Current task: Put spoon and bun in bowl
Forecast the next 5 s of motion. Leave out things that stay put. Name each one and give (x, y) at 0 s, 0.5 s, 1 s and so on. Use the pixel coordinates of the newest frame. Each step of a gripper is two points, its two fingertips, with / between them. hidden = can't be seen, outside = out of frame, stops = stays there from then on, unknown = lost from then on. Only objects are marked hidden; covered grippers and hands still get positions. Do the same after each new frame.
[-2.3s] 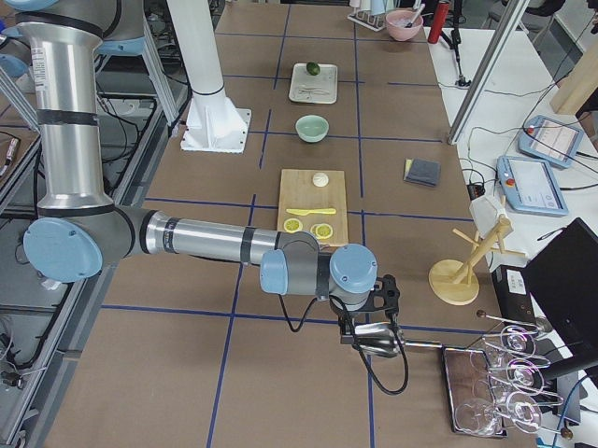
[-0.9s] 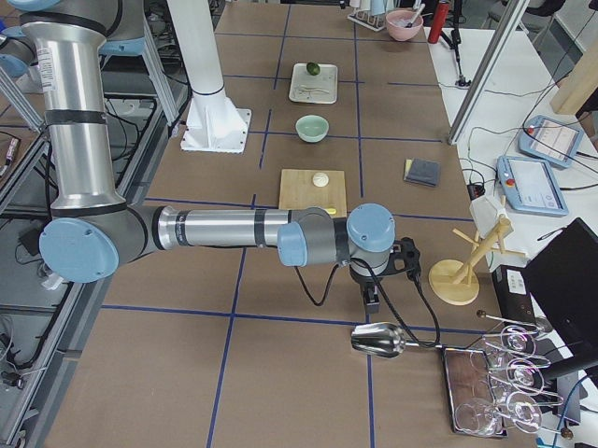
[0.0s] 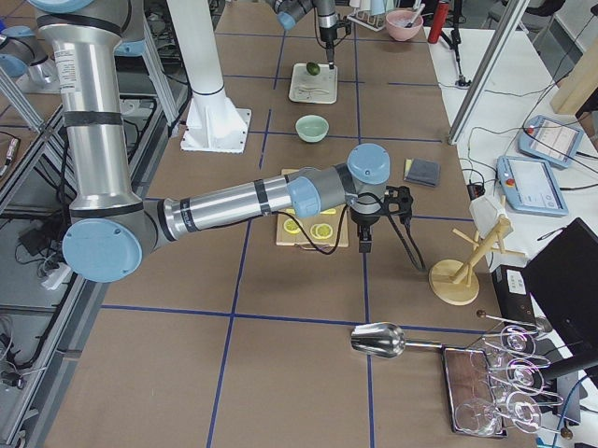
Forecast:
white spoon: (313, 91) (313, 91) (313, 91) (313, 91) (313, 91) (313, 90) (312, 88) (315, 85) (324, 85) (332, 85) (332, 85)
right gripper: (365, 252)/(364, 246) (361, 238)/(360, 233) (358, 228)/(358, 222) (358, 223)/(358, 218) (359, 219)/(359, 213) (358, 213)/(358, 208) (356, 207)/(356, 201) (351, 196)/(351, 190) (337, 189)/(337, 183) (323, 182)/(323, 176) (320, 186)/(320, 178)
left gripper: (332, 69)/(331, 65) (326, 82)/(325, 79) (322, 91)/(321, 87) (320, 92)/(320, 88) (319, 93)/(319, 89) (318, 92)/(318, 89) (318, 90)/(318, 87) (319, 87)/(319, 84) (326, 87)/(326, 84) (333, 88)/(332, 84) (333, 88)/(332, 84)

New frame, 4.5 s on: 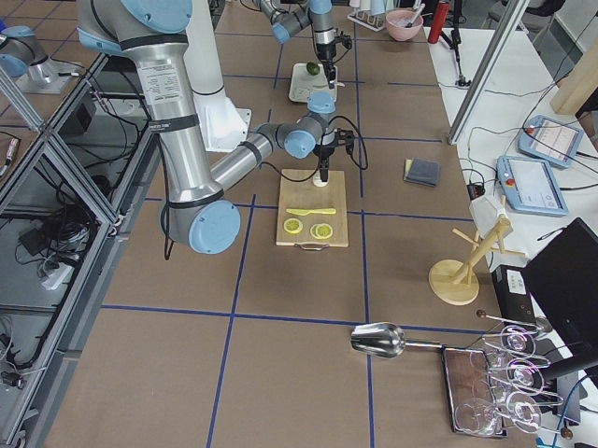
white spoon: (332, 85) (332, 85) (333, 90) (336, 97) (337, 103) hidden hidden hidden hidden hidden (323, 125)
round white bun: (320, 179) (320, 179) (321, 178) (322, 177) (323, 176) (326, 172) (327, 168) (328, 156) (324, 144) (317, 132) (309, 121)
right gripper: (323, 182)/(323, 175) (321, 185)/(321, 178) (320, 185)/(320, 177) (321, 182)/(321, 175) (323, 179)/(323, 173) (326, 176)/(326, 169) (327, 172)/(327, 165) (328, 160)/(328, 154) (323, 148)/(323, 141) (316, 135)/(316, 129) (308, 123)/(308, 118)
left gripper: (333, 88)/(332, 84) (333, 88)/(332, 84) (334, 92)/(333, 89) (336, 100)/(336, 96) (336, 107)/(335, 103) (327, 114)/(326, 110) (323, 111)/(322, 107) (325, 92)/(324, 87) (334, 71)/(333, 66) (347, 50)/(345, 46) (359, 29)/(357, 26)

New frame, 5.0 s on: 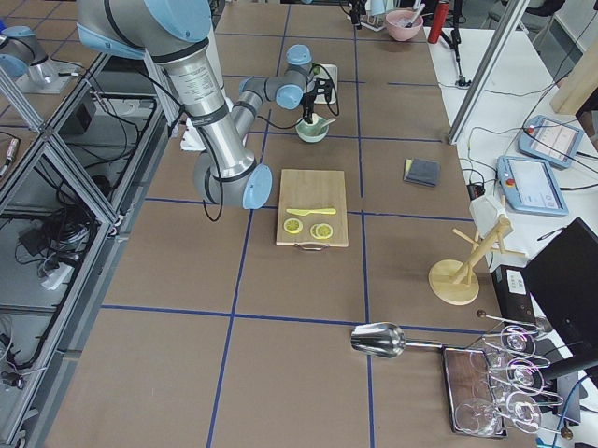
round white bun: (309, 120) (309, 129) stops
right gripper: (308, 123)/(308, 118) (310, 124)/(310, 118) (319, 133)/(319, 127) (334, 148)/(333, 142) (350, 192)/(347, 189) (366, 246)/(361, 246) (361, 283)/(358, 281) (352, 317)/(351, 312) (347, 337)/(347, 331) stops

